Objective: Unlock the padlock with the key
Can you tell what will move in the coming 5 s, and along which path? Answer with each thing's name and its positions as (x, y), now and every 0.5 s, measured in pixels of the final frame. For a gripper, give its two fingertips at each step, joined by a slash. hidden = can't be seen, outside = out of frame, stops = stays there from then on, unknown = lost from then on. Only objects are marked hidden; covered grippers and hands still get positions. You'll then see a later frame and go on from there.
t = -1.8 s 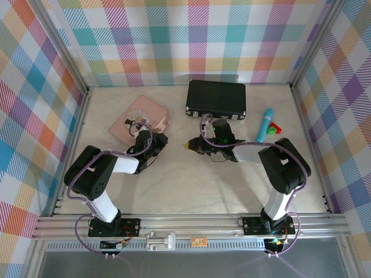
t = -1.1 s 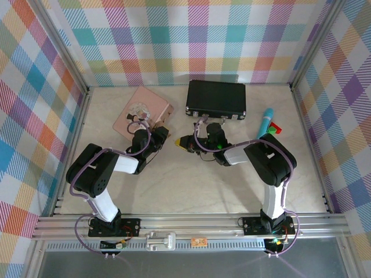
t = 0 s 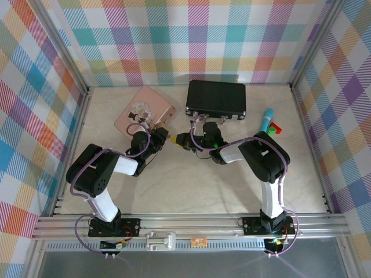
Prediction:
robot's right gripper: (172, 140)/(173, 141) (174, 144)/(174, 144) (174, 143)/(174, 143) (173, 142)/(173, 142) (172, 140)/(172, 140) (171, 139)/(171, 139) (169, 137)/(170, 137) (168, 136)/(168, 136) (169, 132)/(169, 132) (176, 129)/(176, 132) (181, 135)/(183, 140)

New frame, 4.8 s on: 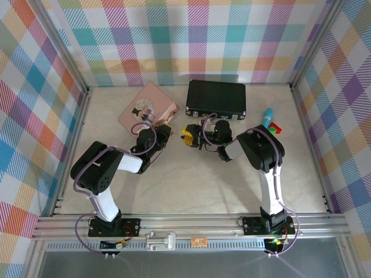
pink tin box: (148, 112) (151, 115) (152, 114) (152, 113) (151, 113) (153, 115) (155, 118) (161, 122) stops
brass padlock: (167, 128) (168, 134) (169, 133) (169, 132) (168, 131) (168, 133) (169, 136) (170, 147) (170, 150) hidden hidden
small key: (172, 135) (172, 141) (173, 139) (173, 138) (172, 137) (172, 138) (172, 141) (174, 153) (172, 155) hidden hidden
robot's left gripper: (170, 128)/(170, 127) (169, 134)/(170, 132) (171, 131)/(172, 130) (171, 132)/(172, 130) (170, 130)/(170, 128) (168, 128)/(168, 126) (171, 134)/(172, 132) (171, 145)/(173, 144) (160, 147)/(170, 140) (134, 145)/(145, 134) (130, 146)/(140, 134)
robot's right gripper: (181, 131)/(182, 136) (176, 137)/(178, 139) (173, 141)/(175, 143) (173, 139)/(174, 140) (173, 137)/(173, 138) (169, 135)/(169, 135) (175, 135)/(175, 140) (186, 137)/(191, 141) (187, 146)/(196, 146) (169, 152)/(178, 148) (168, 153)/(174, 147)

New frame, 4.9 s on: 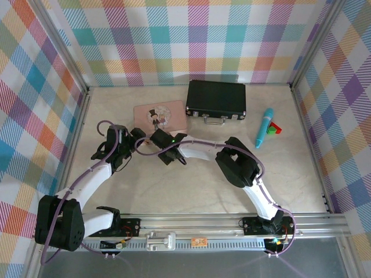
robot's left gripper: (130, 146)/(141, 134) (128, 145)/(138, 133) (128, 129)/(137, 118) (135, 127)/(143, 118) (123, 129)/(132, 118) (115, 138)/(129, 126) (114, 150)/(128, 137) (108, 150)/(124, 137) (100, 144)/(118, 135) (106, 145)/(125, 138) (112, 141)/(131, 137)
robot's right gripper: (167, 156)/(175, 149) (171, 146)/(173, 145) (170, 147)/(171, 145) (162, 141)/(162, 140) (157, 143)/(158, 141) (191, 157)/(193, 156) (207, 167)/(209, 166) (201, 158)/(212, 154) (250, 129)/(265, 131) (247, 138)/(266, 140) (248, 133)/(267, 135)

